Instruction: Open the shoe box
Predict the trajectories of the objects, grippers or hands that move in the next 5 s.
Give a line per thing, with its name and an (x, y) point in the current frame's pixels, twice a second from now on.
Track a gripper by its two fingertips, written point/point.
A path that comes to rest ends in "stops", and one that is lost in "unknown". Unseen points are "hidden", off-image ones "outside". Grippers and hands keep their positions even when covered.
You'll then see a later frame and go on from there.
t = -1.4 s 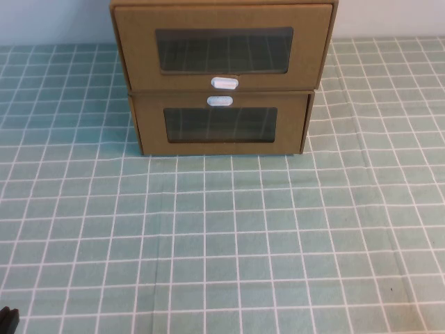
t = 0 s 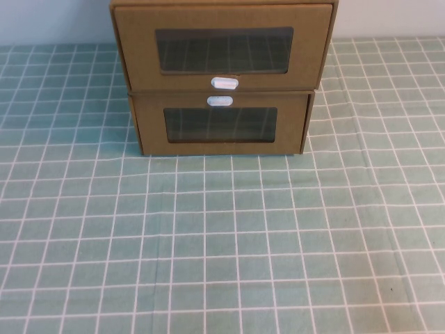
brown cardboard shoe box drawer: (224, 46) (224, 46) (224, 46) (224, 46) (224, 46) (225, 52) stops
right gripper: outside outside outside outside outside (330, 94)/(303, 153) (318, 65)/(292, 122) (258, 58)/(239, 101) (236, 80)/(228, 99) (232, 84)/(229, 94) (232, 83)/(229, 92)

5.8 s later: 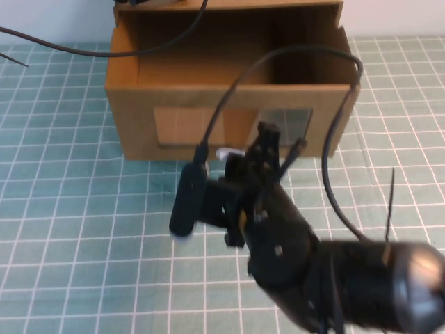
brown cardboard shoe box drawer: (232, 82) (235, 93) (233, 93) stops
right gripper: (237, 153)/(234, 160) (243, 171)/(240, 178) outside outside outside outside outside outside outside outside outside

